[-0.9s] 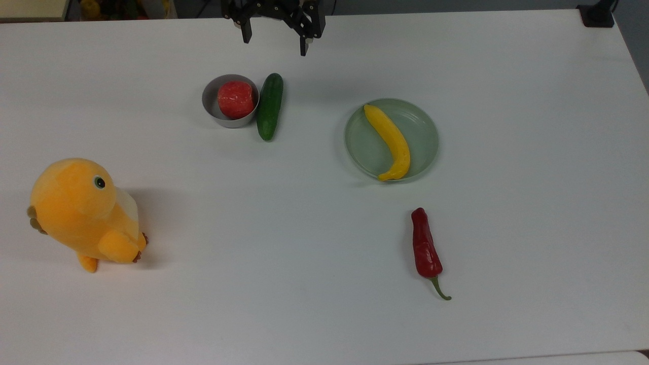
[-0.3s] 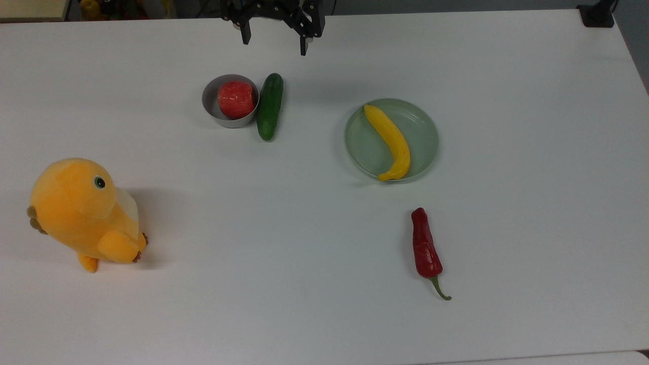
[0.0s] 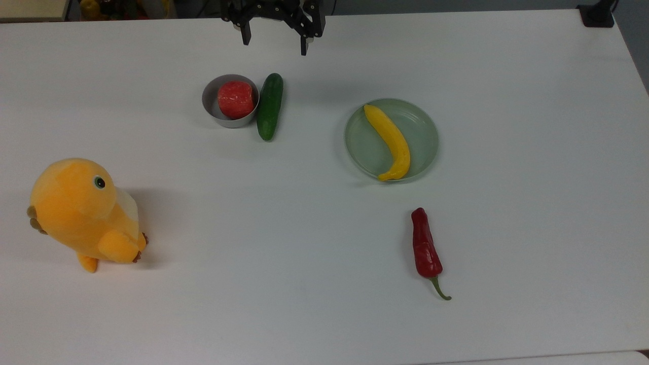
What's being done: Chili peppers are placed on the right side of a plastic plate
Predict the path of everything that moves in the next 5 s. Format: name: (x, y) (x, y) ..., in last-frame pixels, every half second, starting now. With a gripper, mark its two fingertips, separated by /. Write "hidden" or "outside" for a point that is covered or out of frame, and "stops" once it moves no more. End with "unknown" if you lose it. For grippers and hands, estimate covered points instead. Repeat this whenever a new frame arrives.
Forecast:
red chili pepper: (427, 250) (427, 250) (427, 250) (427, 250) (427, 250) (427, 250) (427, 250) (432, 251) (429, 245) (395, 185) (359, 143)
gripper: (249, 42)/(301, 51) (271, 75)/(324, 82) (322, 146)/(374, 147) (360, 177)/(411, 178) (390, 201)/(439, 200) (398, 223)/(446, 222) (404, 232)/(449, 229) (419, 236)/(434, 235) (416, 235)/(431, 233) (387, 172)/(402, 172) (351, 123)/(365, 124)

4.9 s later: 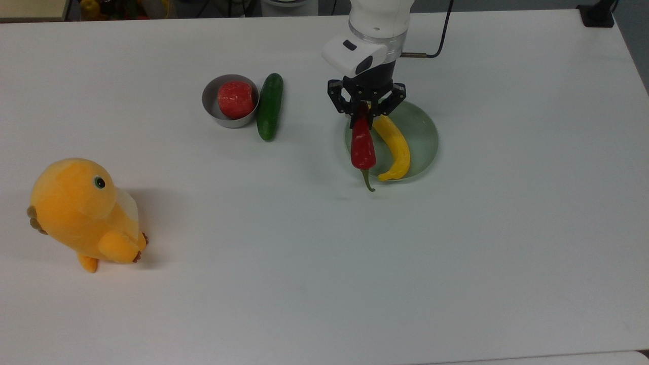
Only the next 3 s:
red chili pepper: (362, 146) (343, 124) (334, 126) (329, 129) stops
gripper: (354, 126)/(368, 127) (336, 105)/(350, 107) (324, 104)/(337, 106) (313, 106)/(346, 109) (309, 104)/(352, 108) (276, 59)/(328, 62) (246, 42)/(300, 48)

